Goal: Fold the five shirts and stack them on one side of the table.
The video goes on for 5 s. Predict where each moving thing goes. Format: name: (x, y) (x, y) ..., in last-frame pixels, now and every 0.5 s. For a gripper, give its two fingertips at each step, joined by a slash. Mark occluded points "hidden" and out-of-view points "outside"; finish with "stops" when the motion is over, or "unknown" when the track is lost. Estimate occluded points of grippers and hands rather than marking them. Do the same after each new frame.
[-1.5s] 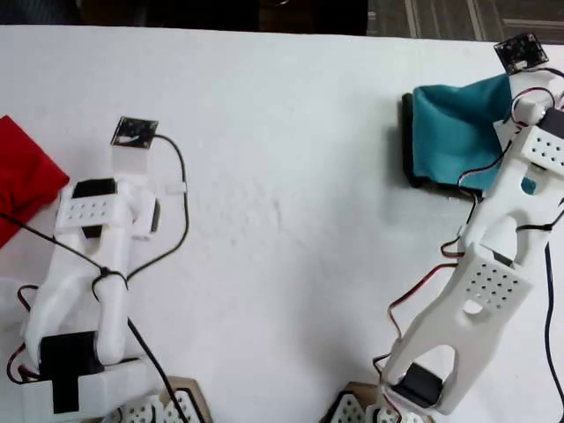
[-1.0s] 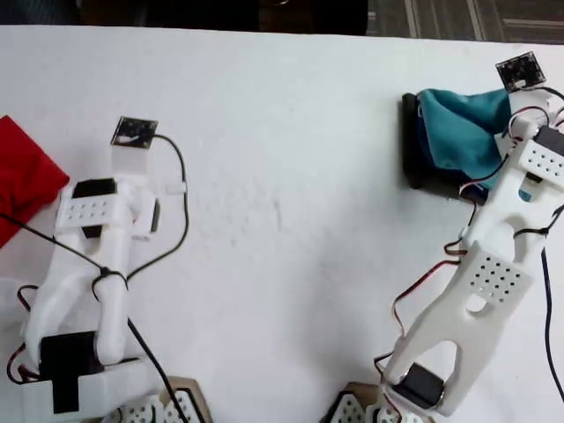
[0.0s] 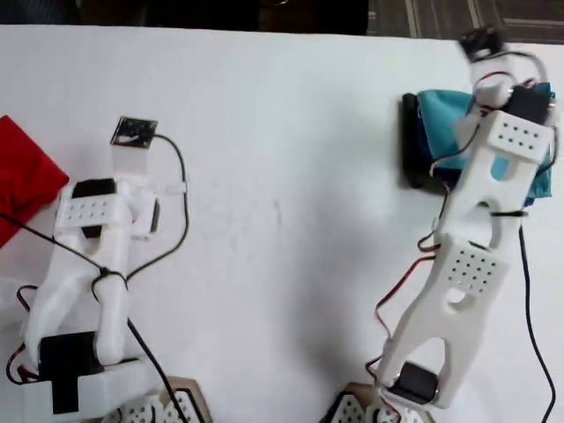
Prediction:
red printed shirt: (21, 179) (21, 179) (21, 179) (21, 179) (21, 179) (21, 179) (21, 179) (24, 184) (65, 190) (129, 194) (181, 197)
left gripper: (144, 222)/(133, 221) (144, 222)/(133, 221) (144, 222)/(133, 221) (144, 224)/(133, 222) outside outside outside (42, 174)/(33, 177) (84, 165)/(65, 164) (154, 152)/(119, 141) (183, 142)/(134, 126)
right gripper: (469, 141)/(505, 133) (483, 139)/(517, 135) (498, 137)/(530, 137) (500, 150)/(530, 151) (484, 137)/(518, 138) (463, 118)/(502, 118) (459, 137)/(505, 135) (438, 206)/(483, 198) (419, 263)/(460, 251) (409, 291)/(448, 276) (391, 312)/(429, 294)

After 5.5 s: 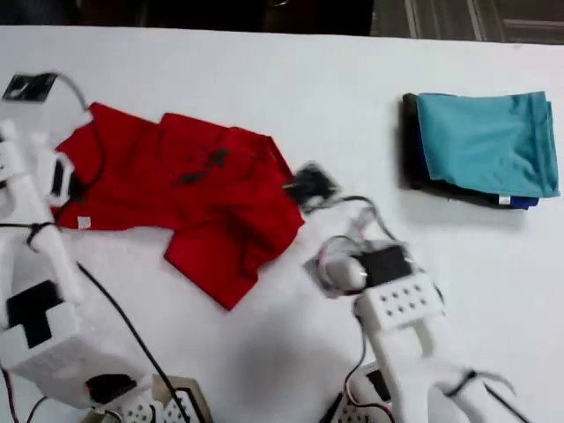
red printed shirt: (181, 197) (181, 197) (181, 197) (181, 196) (183, 194) (183, 187) (183, 192) (183, 193) (183, 193) (185, 191) (196, 179)
left gripper: (73, 199)/(28, 192) (57, 236)/(23, 231) (55, 238)/(24, 232) (53, 239)/(37, 236) (62, 233)/(52, 230) (105, 225)/(96, 221) (120, 269)/(111, 265) (109, 269)/(100, 266) (101, 268)/(92, 266) (103, 258)/(94, 255) (95, 212)/(86, 210)
right gripper: (330, 288)/(361, 263) (241, 321)/(266, 294) (214, 323)/(233, 295) (218, 300)/(228, 287) (251, 281)/(258, 274) (316, 249)/(323, 242) (316, 256)/(324, 249) (321, 252)/(329, 245) (324, 249)/(332, 242) (329, 243)/(337, 236) (351, 208)/(360, 201)

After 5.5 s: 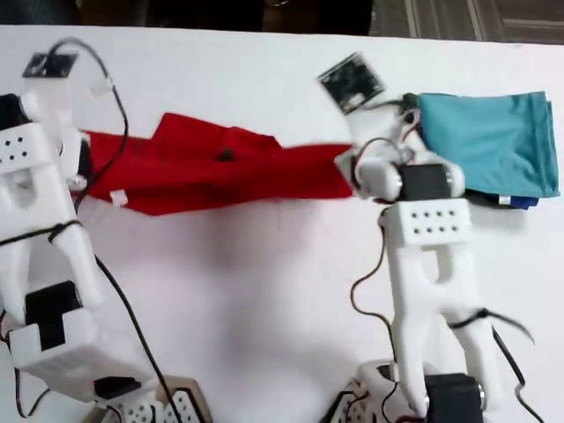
red printed shirt: (207, 167) (214, 160) (238, 191) (282, 216) (286, 275) (251, 220) (240, 207) (232, 203) (229, 210) (229, 216) (229, 226)
left gripper: (87, 166)/(78, 165) (69, 154)/(58, 154) (35, 162)/(24, 163) (34, 166)/(22, 166) (18, 209)/(4, 215) (69, 162)/(57, 162) (100, 124)/(89, 124) (112, 112)/(102, 112) (111, 126)/(101, 126) (119, 125)/(109, 123) (112, 142)/(103, 139)
right gripper: (373, 174)/(382, 167) (407, 107)/(418, 102) (459, 123)/(478, 104) (534, 156)/(554, 149) (546, 298)/(562, 291) (467, 128)/(489, 109) (425, 89)/(440, 80) (374, 81)/(385, 77) (323, 95)/(333, 91) (335, 112)/(345, 108) (350, 126)/(360, 122)

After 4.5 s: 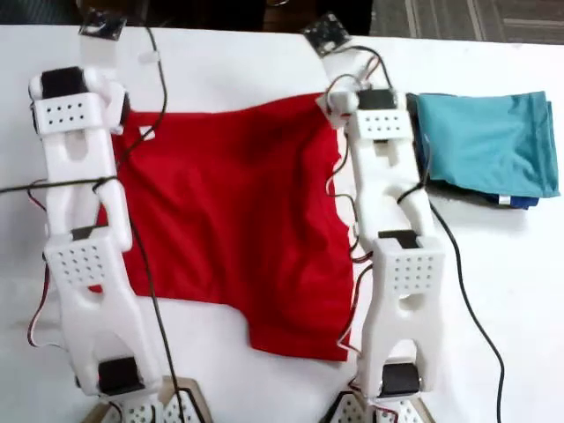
red printed shirt: (229, 216) (229, 226) (229, 246) (228, 255) (228, 259) (229, 261) (229, 262) (229, 256) (230, 247) (230, 237) (230, 226)
left gripper: (119, 125)/(109, 123) (112, 142)/(103, 139) (105, 212)/(96, 209) (100, 258)/(92, 253) (95, 272)/(87, 267) (98, 281)/(82, 270) (95, 252)/(63, 234) (100, 222)/(69, 207) (114, 208)/(97, 200) (121, 201)/(110, 195) (116, 204)/(97, 192)
right gripper: (335, 112)/(345, 108) (350, 126)/(360, 122) (344, 193)/(354, 187) (353, 295)/(362, 288) (358, 314)/(367, 308) (356, 331)/(371, 318) (348, 324)/(374, 300) (334, 283)/(359, 261) (318, 229)/(332, 216) (302, 190)/(314, 183) (288, 178)/(309, 167)

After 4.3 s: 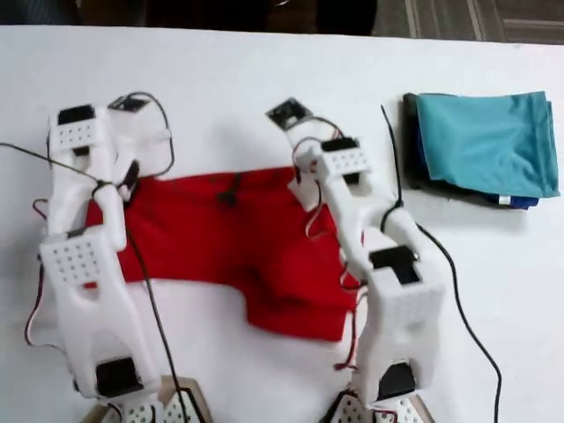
red printed shirt: (230, 241) (230, 230) (229, 219) (229, 211) (229, 211) (229, 211) (229, 211) (229, 211) (228, 212) stops
left gripper: (123, 200)/(115, 196) (118, 203)/(102, 193) (113, 206)/(89, 191) (112, 216)/(83, 197) (115, 222)/(91, 206) (115, 221)/(92, 206) (115, 221)/(92, 206) (115, 221)/(92, 206) (115, 221)/(92, 206) (117, 217)/(95, 204) (128, 203)/(110, 193)
right gripper: (308, 196)/(316, 189) (294, 183)/(311, 173) (280, 170)/(306, 157) (269, 166)/(302, 149) (284, 247)/(311, 227) (287, 272)/(310, 250) (282, 285)/(302, 264) (290, 263)/(301, 252) (290, 275)/(305, 261) (288, 286)/(309, 266) (291, 244)/(309, 230)

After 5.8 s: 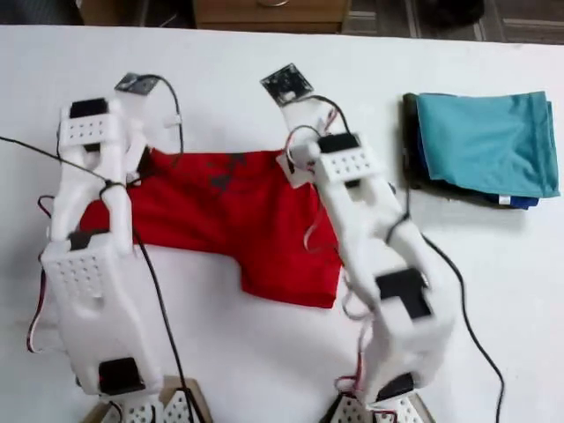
red printed shirt: (226, 214) (228, 212) (229, 211) (229, 211) (229, 211) (229, 211) (229, 209) (225, 200) (221, 192) stops
left gripper: (144, 180)/(135, 175) (131, 180)/(122, 176) (115, 177)/(99, 171) (101, 174)/(75, 166) (102, 182)/(77, 173) (101, 182)/(76, 173) (100, 182)/(76, 173) (100, 182)/(76, 173) (99, 182)/(75, 173) (97, 184)/(72, 175) (89, 187)/(65, 178)
right gripper: (297, 178)/(308, 172) (307, 170)/(318, 166) (305, 183)/(323, 172) (294, 224)/(321, 203) (283, 308)/(304, 284) (278, 313)/(292, 294) (281, 279)/(288, 271) (281, 236)/(288, 229) (278, 188)/(291, 179) (288, 161)/(312, 148) (296, 155)/(325, 139)

